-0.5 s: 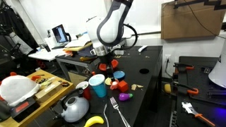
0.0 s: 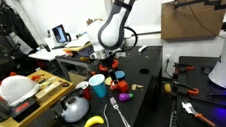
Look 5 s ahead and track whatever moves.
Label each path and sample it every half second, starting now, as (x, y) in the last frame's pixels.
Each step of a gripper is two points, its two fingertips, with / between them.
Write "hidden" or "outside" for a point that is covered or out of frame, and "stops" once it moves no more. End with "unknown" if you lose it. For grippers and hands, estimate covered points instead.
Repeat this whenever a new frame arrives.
small red toy cup: (114, 84) (114, 84) (114, 84) (114, 84) (113, 84) (112, 81) (110, 78) (110, 76) (113, 76) (117, 76) (119, 77)
gripper: (113, 76)/(116, 83) (114, 79)/(118, 86) (113, 79)/(117, 86) (112, 79)/(116, 86) (111, 81)/(114, 86) (110, 81)/(112, 85) (107, 78)/(109, 82) (108, 73)/(110, 77) (112, 71)/(115, 76) (115, 73)/(117, 77) (117, 76)/(120, 80)

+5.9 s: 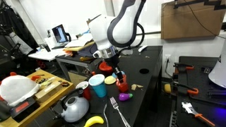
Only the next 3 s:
gripper: (118, 78)/(121, 82) (118, 78)/(121, 82) (117, 75)/(121, 83) (117, 73)/(120, 80) (115, 61)/(113, 66) (116, 49)/(110, 53) (118, 42)/(111, 46)

